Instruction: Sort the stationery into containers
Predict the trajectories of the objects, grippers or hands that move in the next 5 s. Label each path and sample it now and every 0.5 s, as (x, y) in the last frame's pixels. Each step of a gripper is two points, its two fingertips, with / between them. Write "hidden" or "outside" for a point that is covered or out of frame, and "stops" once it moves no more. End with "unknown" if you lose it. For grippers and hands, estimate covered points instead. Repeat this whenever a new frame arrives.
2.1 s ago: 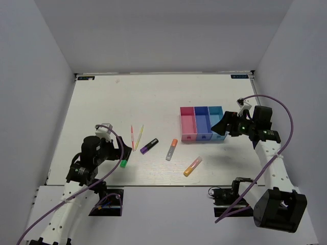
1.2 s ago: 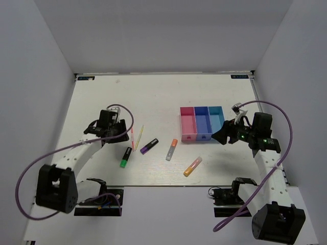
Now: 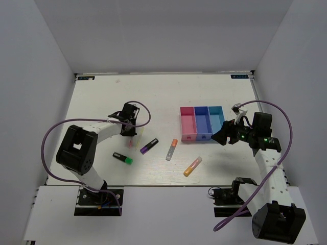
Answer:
thin pink pen: (131, 135) (140, 120) (177, 121) (187, 120) (189, 120) (186, 124) stops
thin yellow pen: (139, 137) (139, 137) (139, 137) (139, 137) (139, 137) (139, 137) (139, 137) (140, 137) (145, 134) (170, 121) (187, 116)
robot's left gripper: (131, 135)/(131, 135) (139, 119)/(139, 119) (185, 115)/(185, 115) (188, 113)/(188, 113) (187, 113)/(193, 112) (168, 119)/(168, 119) (136, 132)/(140, 133) (137, 139)/(141, 140) (141, 138)/(141, 138) (178, 118)/(178, 118) (186, 118)/(188, 118)
robot's right gripper: (212, 136)/(220, 132) (215, 134)/(217, 134) (213, 135)/(222, 132) (214, 135)/(222, 132) (213, 135)/(222, 132) (217, 134)/(219, 133) (214, 136)/(222, 133) (214, 136)/(222, 134) (213, 137)/(224, 133) (219, 135)/(219, 135) (219, 135)/(219, 135)

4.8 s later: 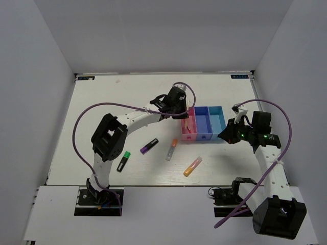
thin yellow pen: (188, 113) (186, 120) (191, 123) stops
black highlighter with purple cap: (149, 146) (149, 146) (149, 146) (149, 146) (149, 143) (157, 135) (195, 113) (203, 115) (201, 121) stops
robot's left gripper: (187, 116)/(187, 116) (187, 116)/(189, 116) (161, 134)/(167, 137) (143, 144)/(150, 149) (149, 143)/(151, 145) (157, 131)/(161, 133) (198, 110)/(201, 110) (202, 116)/(206, 115) (202, 116)/(202, 116) (136, 140)/(145, 142) (117, 161)/(128, 163)
robot's right gripper: (219, 135)/(219, 135) (218, 135)/(220, 135) (213, 137)/(222, 133) (213, 137)/(214, 136) (212, 137)/(214, 136) (214, 137)/(215, 136) (221, 133)/(221, 133) (221, 133)/(224, 132) (223, 132)/(223, 132) (219, 135)/(219, 135) (219, 135)/(219, 135)

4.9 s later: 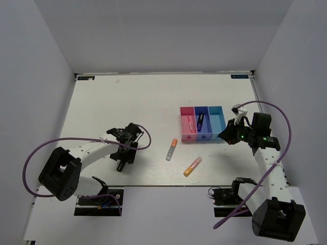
black highlighter with green cap: (123, 161) (125, 161) (170, 132) (202, 111) (204, 121) (204, 125) (204, 126) (204, 126) (204, 126) hidden (204, 126)
yellow-orange and pink highlighter: (193, 166) (193, 166) (193, 166) (193, 166) (193, 166) (193, 166) (193, 166) (193, 166) (193, 166) (193, 167) (194, 158)
robot's left gripper: (118, 160)/(128, 162) (123, 162)/(127, 163) (170, 131)/(174, 132) (203, 111)/(207, 111) (204, 112)/(209, 111) (196, 120)/(197, 120) (146, 146)/(156, 150) (133, 154)/(143, 158) stops
robot's right gripper: (219, 135)/(219, 135) (219, 135)/(219, 135) (219, 135)/(219, 135) (219, 134)/(220, 134) (215, 136)/(225, 132) (213, 140)/(217, 136) (205, 169)/(202, 157) (202, 169)/(196, 159) (199, 166)/(194, 159) (198, 166)/(196, 163) (198, 165)/(197, 161)

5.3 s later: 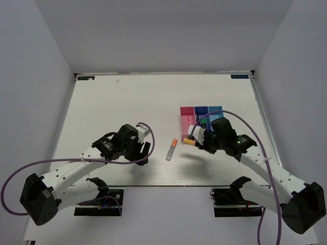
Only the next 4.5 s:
yellow-orange and pink highlighter: (195, 143) (205, 131) (214, 123) stops
grey highlighter with orange cap: (172, 150) (172, 150) (172, 150) (172, 150) (169, 150) (182, 138) (198, 125) (207, 122) (215, 119) (217, 124)
robot's left gripper: (138, 156)/(148, 161) (155, 150)/(164, 155) (169, 143)/(178, 149) (171, 143)/(180, 148) (170, 145)/(173, 147) (162, 145)/(165, 147) (206, 117)/(209, 118) (217, 112)/(220, 112) (216, 112)/(220, 111) (216, 113)/(216, 113)
robot's right gripper: (200, 147)/(201, 143) (215, 121)/(219, 119) (217, 119)/(222, 117) (215, 120)/(224, 118) (220, 119)/(229, 119) (224, 121)/(227, 121) (233, 122)/(241, 123) (240, 121)/(248, 123) (242, 122)/(251, 124) (239, 122)/(252, 125)

